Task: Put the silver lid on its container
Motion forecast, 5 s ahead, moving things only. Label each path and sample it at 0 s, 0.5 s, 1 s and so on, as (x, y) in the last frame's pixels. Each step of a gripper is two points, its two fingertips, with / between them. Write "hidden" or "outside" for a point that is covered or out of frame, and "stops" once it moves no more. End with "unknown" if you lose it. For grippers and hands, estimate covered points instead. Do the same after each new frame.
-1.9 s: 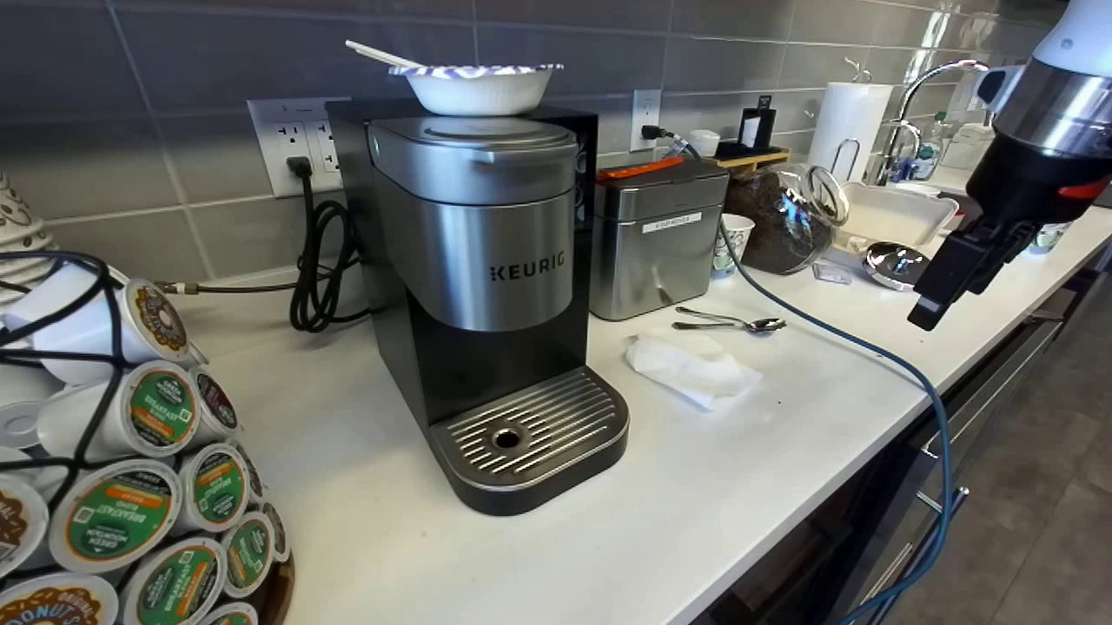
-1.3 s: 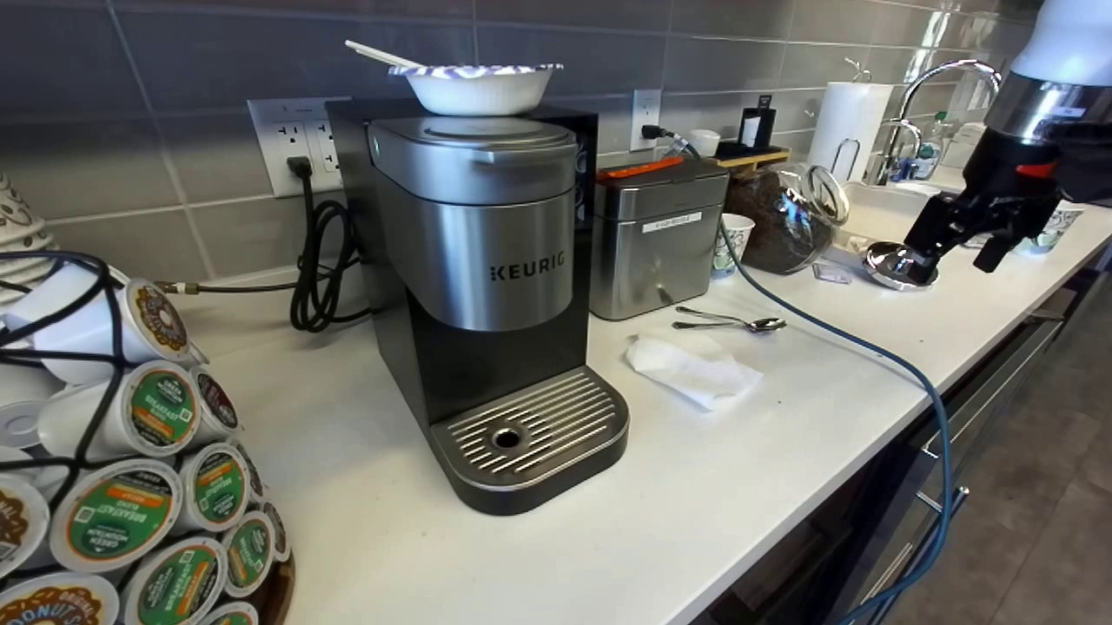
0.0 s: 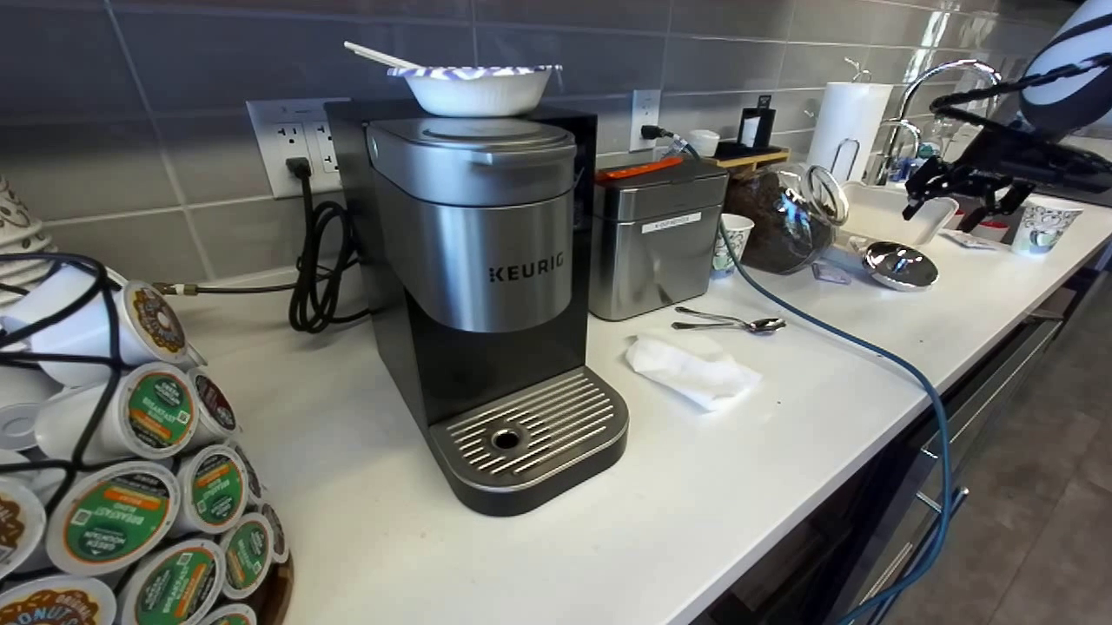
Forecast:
round silver lid: (900, 266) (900, 266) (900, 266) (900, 266) (903, 267) (915, 271) stops
gripper: (961, 229)/(907, 219) (949, 248)/(899, 245) (950, 245)/(901, 245) (932, 248)/(886, 250) (922, 255)/(885, 258) (922, 253)/(902, 255) (927, 254)/(923, 255) (947, 250)/(914, 253) (963, 261)/(914, 264) (953, 272)/(918, 271) (935, 273)/(930, 273)

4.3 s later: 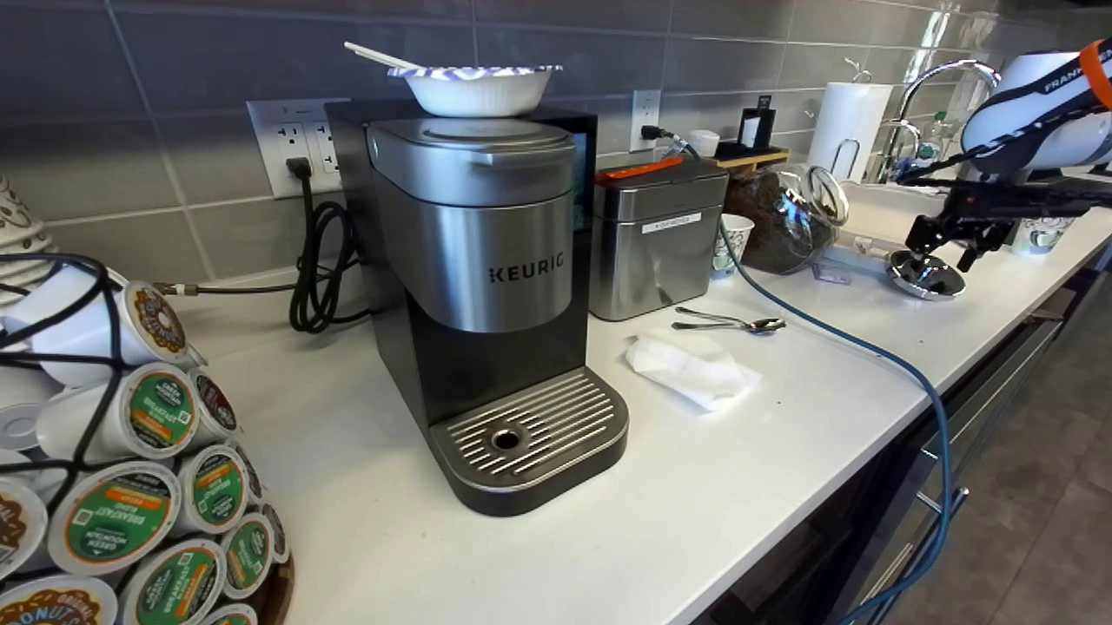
round silver lid: (926, 276) (922, 273) (918, 270) (917, 269) (917, 269) (917, 269) (918, 267) (926, 254) (934, 238) (939, 215) (902, 204)
gripper: (960, 268)/(916, 270) (940, 274)/(925, 273) (938, 269)/(929, 269) (953, 264)/(916, 262) (952, 260)/(903, 256) (949, 260)/(901, 256) (936, 265)/(906, 262) (931, 262)/(907, 259) (961, 233)/(938, 232) (958, 215)/(940, 210) (924, 207)/(908, 199)

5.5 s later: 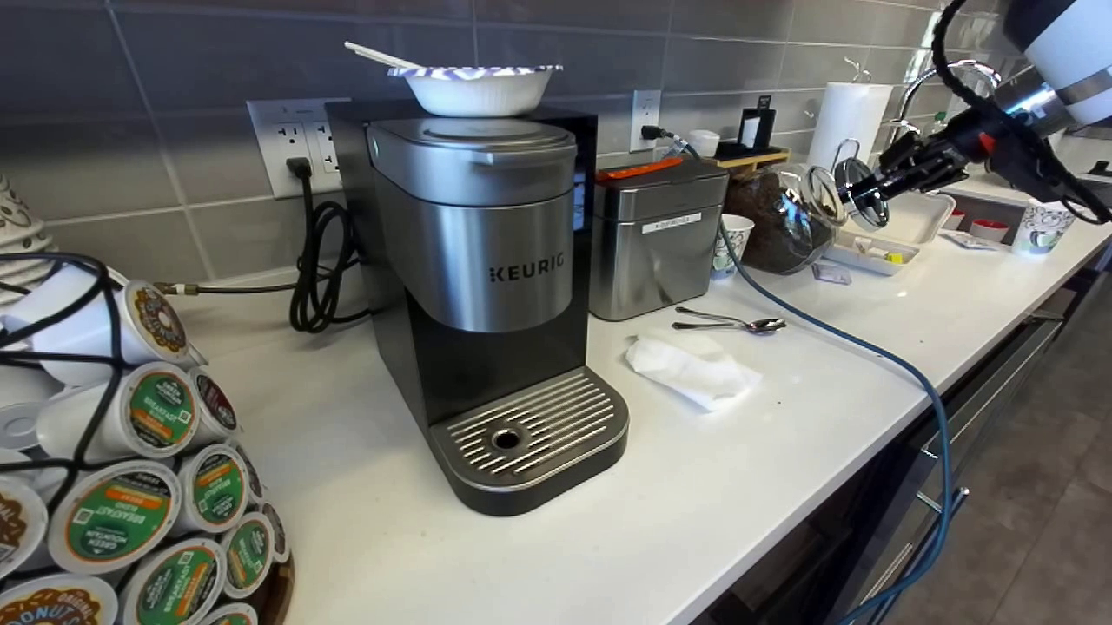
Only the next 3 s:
round silver lid: (862, 193) (851, 192) (839, 192) (829, 191) stops
gripper: (879, 196)/(863, 189) (864, 196)/(848, 190) (845, 186)/(830, 180) (847, 190)/(833, 185) (842, 198)/(828, 193) (850, 202)/(823, 192) (895, 189)/(868, 177)

